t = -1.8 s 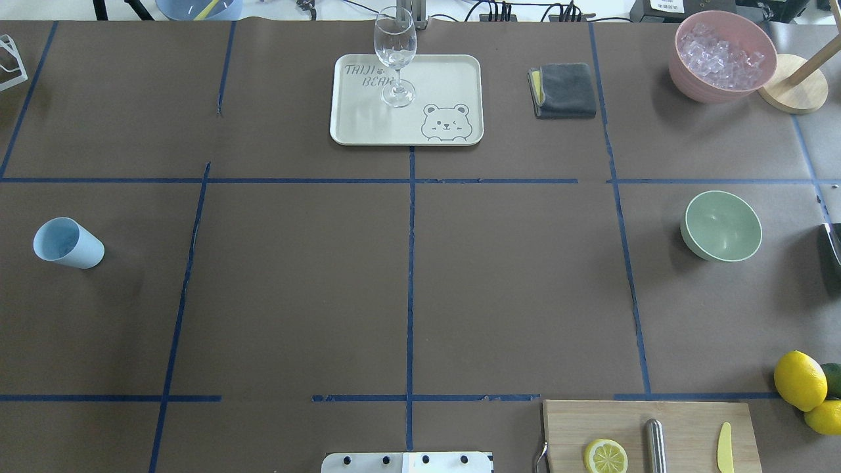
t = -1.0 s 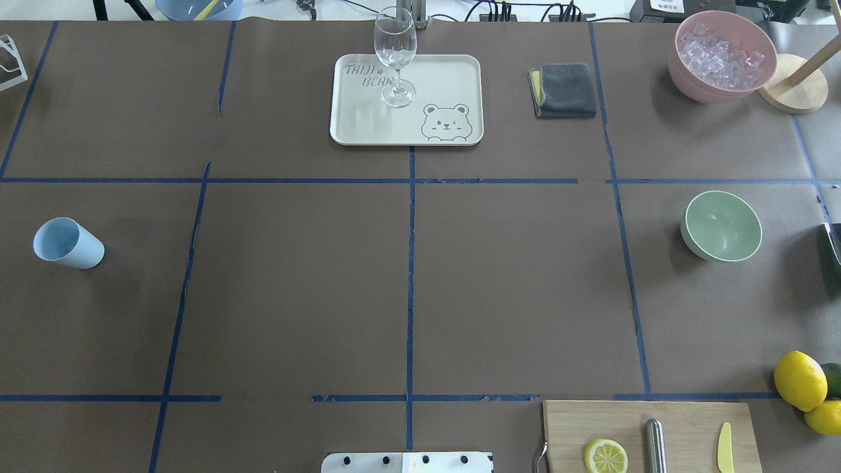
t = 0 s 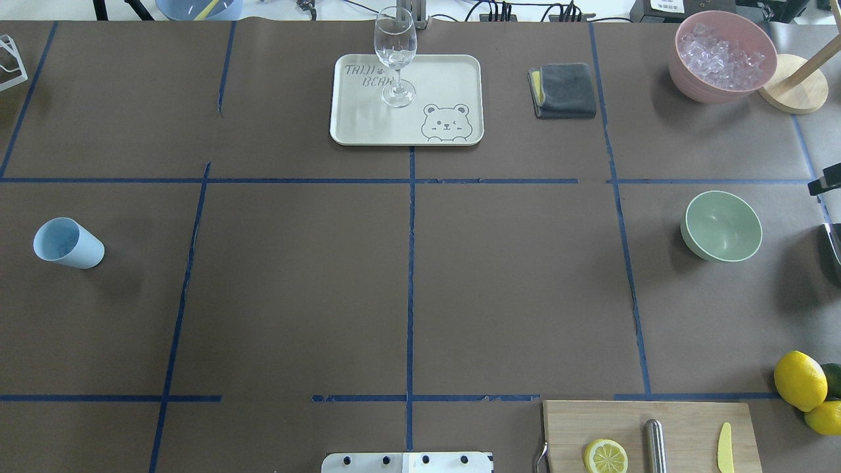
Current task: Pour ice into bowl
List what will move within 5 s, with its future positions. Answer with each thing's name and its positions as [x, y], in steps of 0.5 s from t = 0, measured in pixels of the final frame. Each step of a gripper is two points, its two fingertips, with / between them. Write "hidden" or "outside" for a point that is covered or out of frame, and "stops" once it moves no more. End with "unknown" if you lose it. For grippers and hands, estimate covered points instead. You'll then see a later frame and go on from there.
green bowl: [721, 226] [721, 226] [721, 226] [719, 230] [714, 227] [677, 192] [568, 195] [506, 210] [457, 228] [419, 242] [415, 245]
robot's left gripper: outside outside outside outside outside outside outside/[13, 238] [3, 286]/[60, 281] [31, 278]/[85, 274] [40, 263]/[93, 260] [54, 262]/[106, 258]
robot's right gripper: [809, 192]/outside [743, 216]/[783, 218] [725, 230]/[765, 231] [735, 235]/[746, 235] [736, 233]/[738, 233] [704, 201]/[706, 201] [599, 204]/[602, 205] [522, 223]/[525, 224] [470, 251]/[472, 252] [453, 260]/[456, 261] [449, 263]/[452, 264]

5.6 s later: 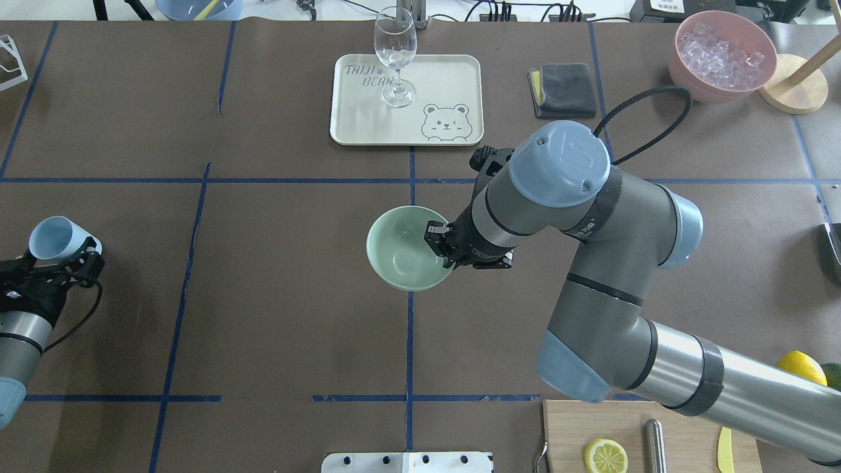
green bowl: [410, 248] [407, 250] [373, 256] [338, 263] [327, 265] stops
light blue cup: [64, 242] [55, 218] [40, 180] [31, 154] [33, 151] [58, 150] [119, 170] [179, 190] [226, 208] [269, 222] [279, 223]
clear ice cubes: hidden hidden hidden [32, 168] [33, 165] [58, 163] [119, 181] [179, 199] [230, 215] [265, 230] hidden
robot's left gripper: [37, 242]/[90, 236] [48, 232]/[95, 227] [24, 163]/[69, 167] [24, 149]/[70, 154] [27, 145]/[74, 153] [61, 142]/[108, 152] [118, 160]/[163, 173] [172, 185]/[215, 198] [221, 203]/[264, 212] [256, 215]/[294, 229] [256, 206]/[285, 226]
robot's right gripper: [447, 264]/[449, 265] [446, 264]/[449, 265] [417, 272]/[420, 273] [366, 272]/[368, 273] [351, 264]/[364, 267] [335, 232]/[384, 245] [406, 221]/[459, 235] [471, 219]/[523, 229] [492, 222]/[545, 230] [506, 228]/[558, 235] [510, 229]/[561, 237]

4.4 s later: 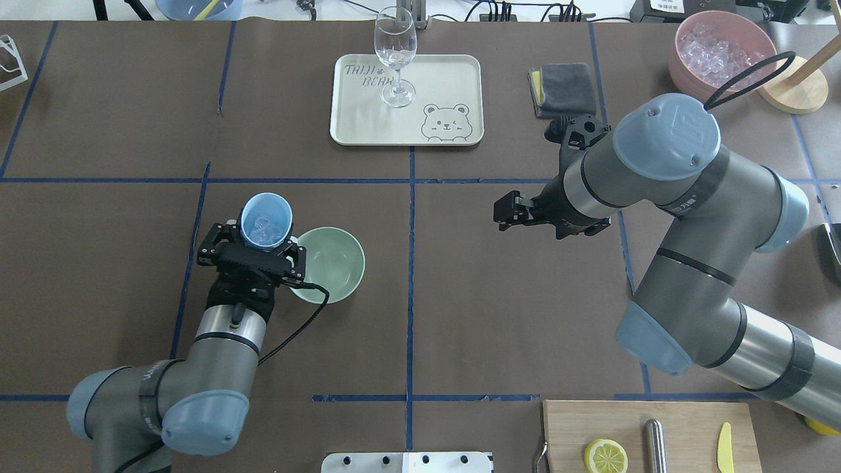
light blue cup: [265, 222] [278, 223] [271, 224] [261, 224] [256, 224] [254, 221] [249, 217] [241, 214] [216, 219] [188, 221] [159, 218]
clear ice cubes: [265, 230] hidden hidden hidden hidden [330, 273] stops
robot's left gripper: [247, 214]/[287, 227] [257, 210]/[289, 229] [256, 197]/[276, 220] [256, 200]/[265, 222] [256, 198]/[254, 220] [258, 197]/[252, 219] [258, 195]/[252, 217] [242, 185]/[244, 212] [216, 190]/[239, 221] [175, 202]/[212, 229] [159, 224]/[198, 240]
robot's right gripper: [502, 226]/[554, 233] [511, 230]/[561, 237] [509, 226]/[560, 234] [510, 223]/[561, 231] [510, 223]/[560, 231] [510, 222]/[560, 231] [510, 222]/[560, 231] [507, 222]/[558, 230] [504, 221]/[555, 229] [498, 218]/[549, 227] [487, 218]/[538, 228]

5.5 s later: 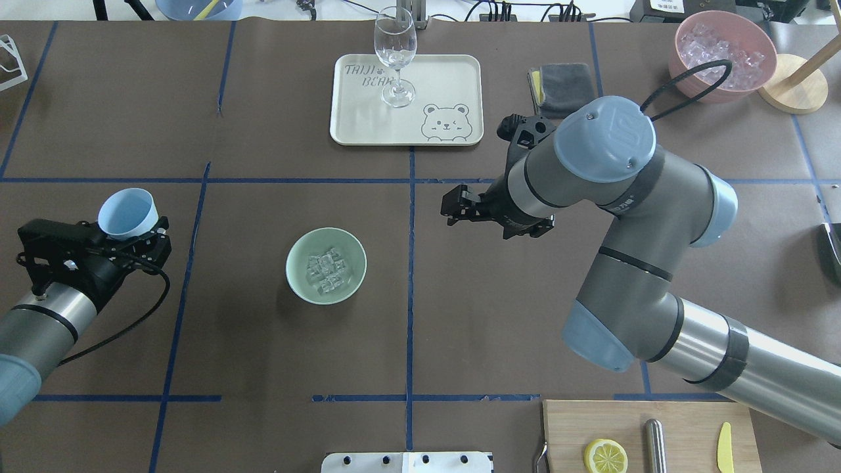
green bowl: [326, 265] [326, 265] [326, 265] [326, 265] [326, 265] [326, 261] [307, 246] [319, 225] [393, 208] [434, 202] [466, 198]
light blue cup: [130, 215] [74, 185] [55, 188] [47, 192] [41, 195] [38, 196] [36, 194] [29, 195] [39, 217] [46, 230] [51, 238]
clear ice cubes: [328, 271] [328, 271] [328, 271] [328, 271] [328, 271] [320, 267] [311, 254] [326, 234] [395, 218] [434, 212] [465, 208]
robot's left gripper: [118, 208]/[159, 215] [68, 187]/[110, 189] [48, 194]/[89, 192] [43, 198]/[83, 194] [38, 202]/[77, 197] [36, 202]/[75, 197] [35, 201]/[74, 196] [24, 200]/[62, 193] [33, 220]/[71, 213] [42, 235]/[79, 229] [32, 242]/[83, 233]
robot's right gripper: [445, 221]/[496, 234] [394, 230]/[445, 243] [347, 256]/[397, 266] [348, 266]/[391, 273] [357, 268]/[375, 271] [360, 269]/[361, 269] [343, 255]/[345, 255] [359, 231]/[362, 231] [431, 214]/[433, 215] [488, 205]/[491, 205] [517, 204]/[519, 204]

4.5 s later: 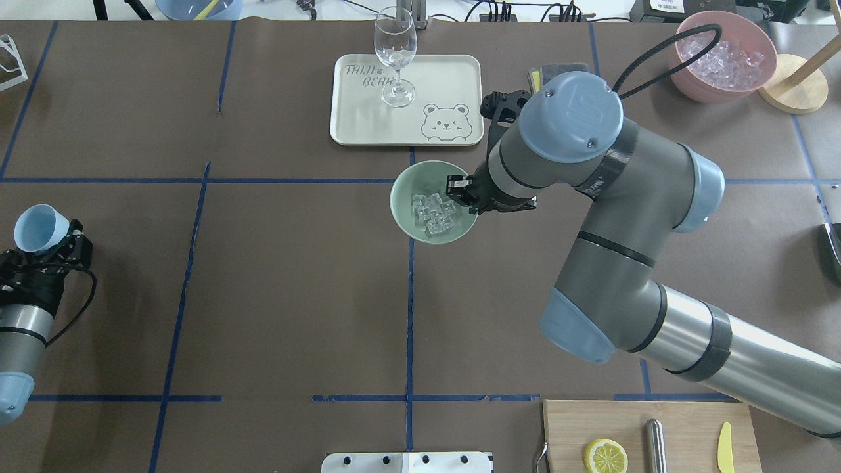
green bowl: [435, 202] [466, 198] [515, 212] [566, 228] [637, 241] [719, 251] [741, 256] stops
light blue cup: [46, 230] [51, 238] [53, 242] stops
clear ice cubes: [435, 212] [465, 208] [511, 221] [558, 237] [624, 250] [700, 260] [724, 264] stops
robot's left gripper: [43, 235]/[80, 229] [31, 242]/[83, 234] [18, 237]/[72, 230] [8, 222]/[67, 217] outside/[53, 176] outside/[59, 162] outside/[59, 166] outside/[26, 143] outside outside outside
robot's right gripper: [489, 205]/[491, 205] [517, 204]/[519, 205] [551, 213]/[553, 213] [587, 228]/[590, 228] [662, 240]/[664, 240] [757, 244]/[759, 243] [772, 250]/[795, 246] [835, 219]/outside outside outside outside

